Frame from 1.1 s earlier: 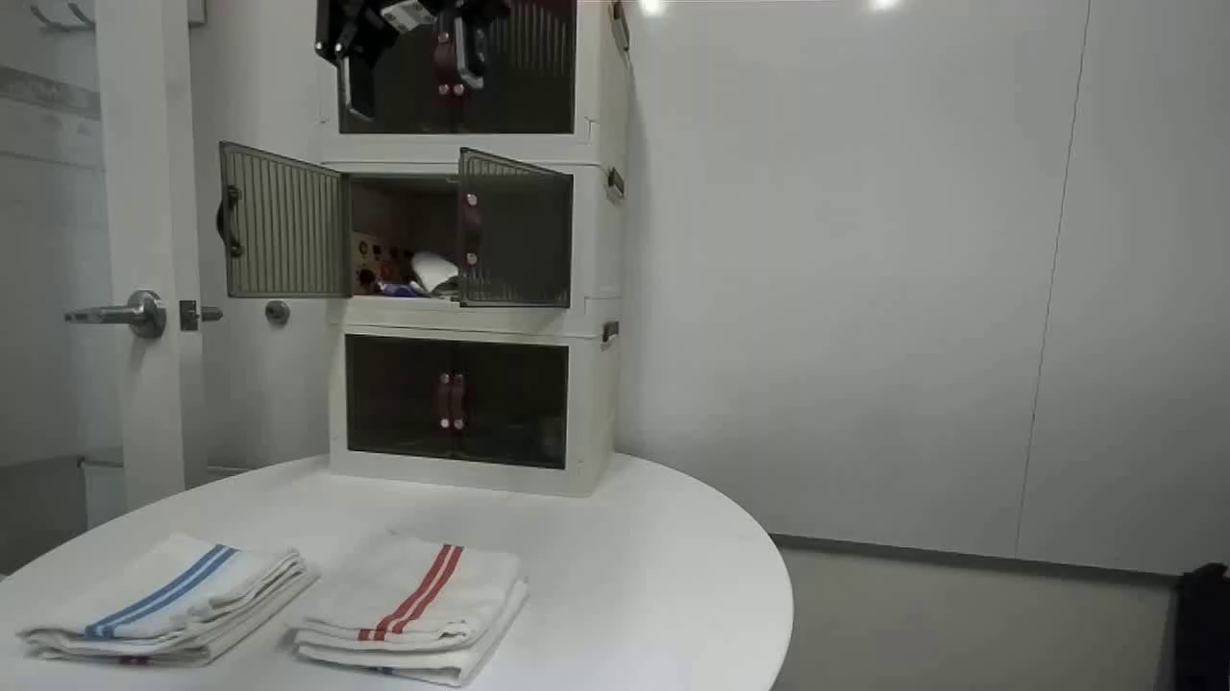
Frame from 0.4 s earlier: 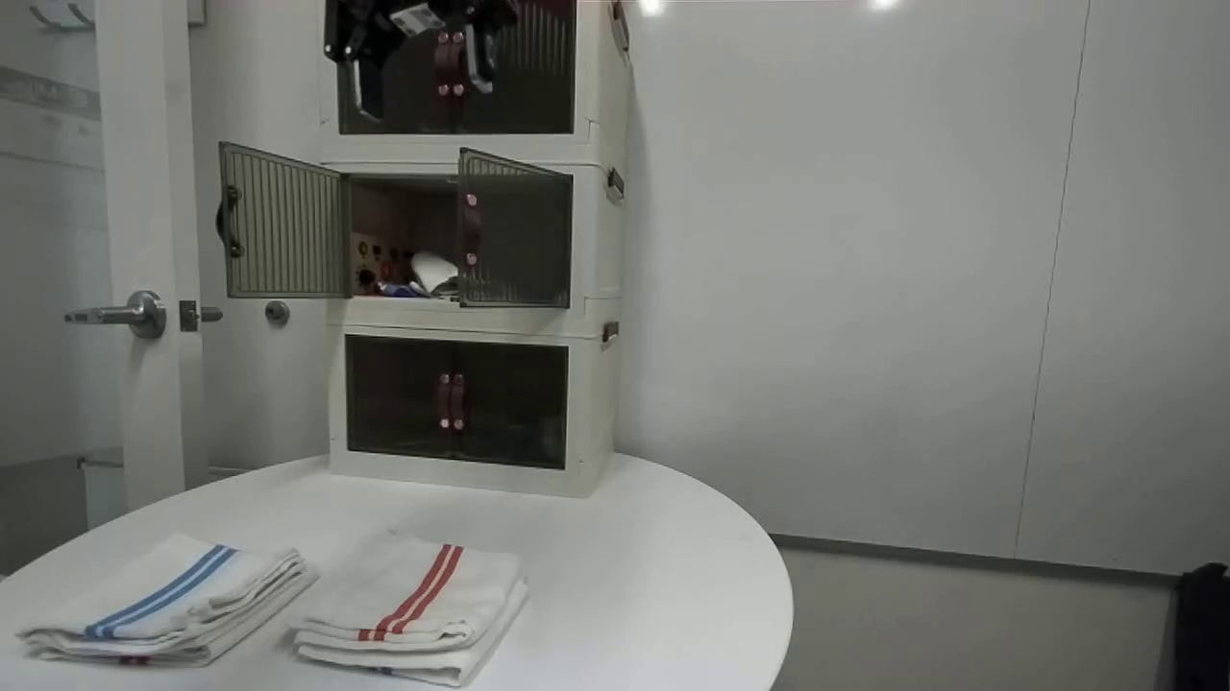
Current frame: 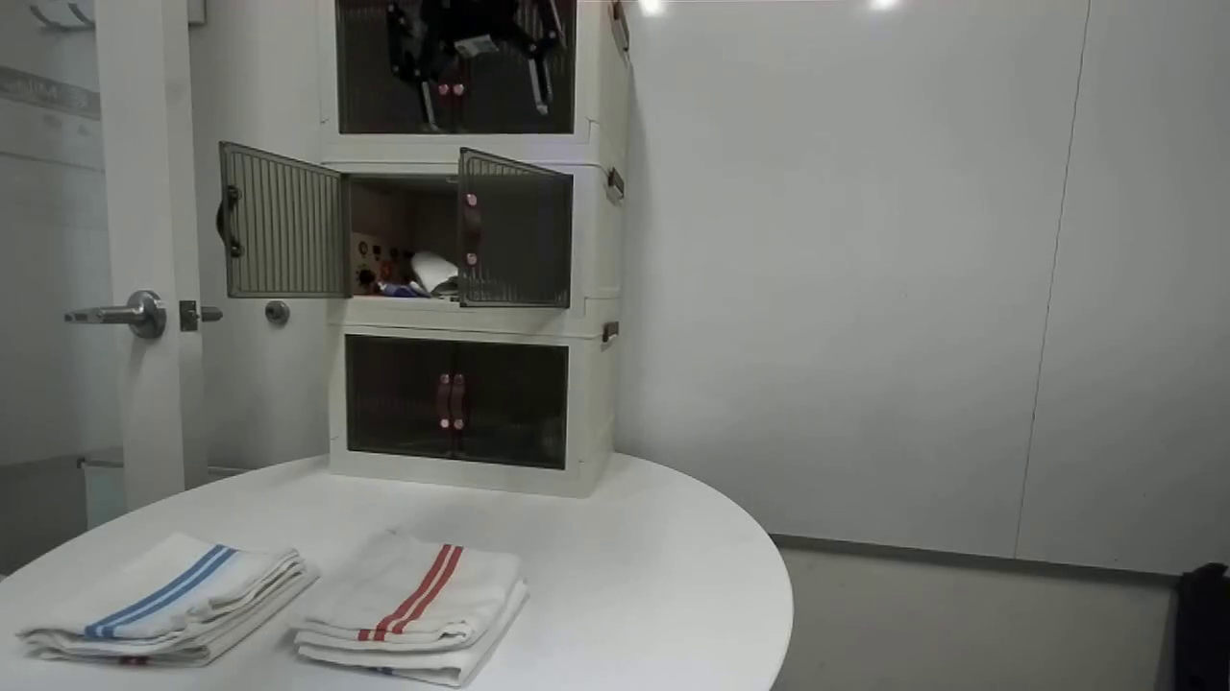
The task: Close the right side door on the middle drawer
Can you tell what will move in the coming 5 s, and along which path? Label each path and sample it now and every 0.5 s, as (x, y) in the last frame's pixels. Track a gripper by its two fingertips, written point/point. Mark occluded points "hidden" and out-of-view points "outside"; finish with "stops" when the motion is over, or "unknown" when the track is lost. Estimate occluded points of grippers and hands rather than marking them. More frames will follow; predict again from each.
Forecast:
gripper: (541, 111)/(447, 133) (568, 151)/(490, 166) (554, 182)/(490, 193) (538, 214)/(482, 224) (551, 214)/(495, 228) (541, 226)/(486, 233) (527, 221)/(475, 226) (532, 214)/(481, 221) (532, 214)/(481, 221) (534, 212)/(482, 220) (533, 222)/(480, 230)

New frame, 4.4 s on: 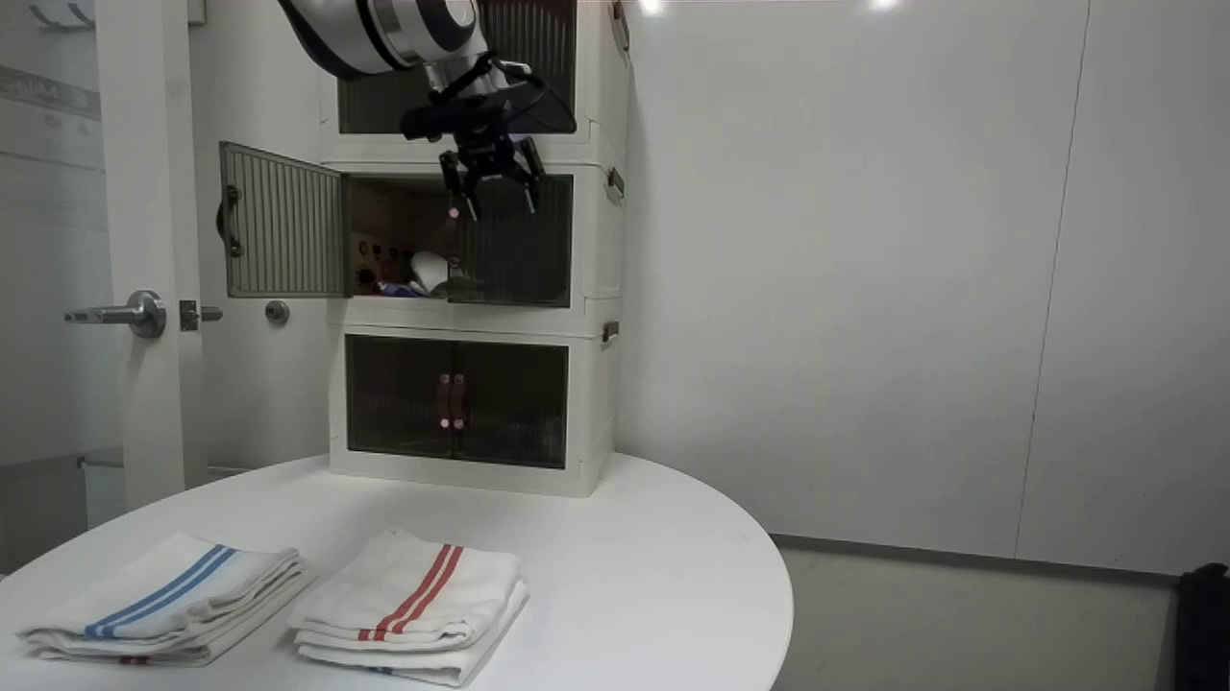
gripper: (534, 212)/(482, 220) (534, 214)/(482, 222) (512, 253)/(456, 260) (520, 231)/(465, 239) (526, 230)/(474, 236) (533, 235)/(485, 240) (540, 233)/(490, 240) (561, 243)/(500, 252) (536, 228)/(458, 234) (500, 171)/(387, 162) (443, 110)/(292, 88)

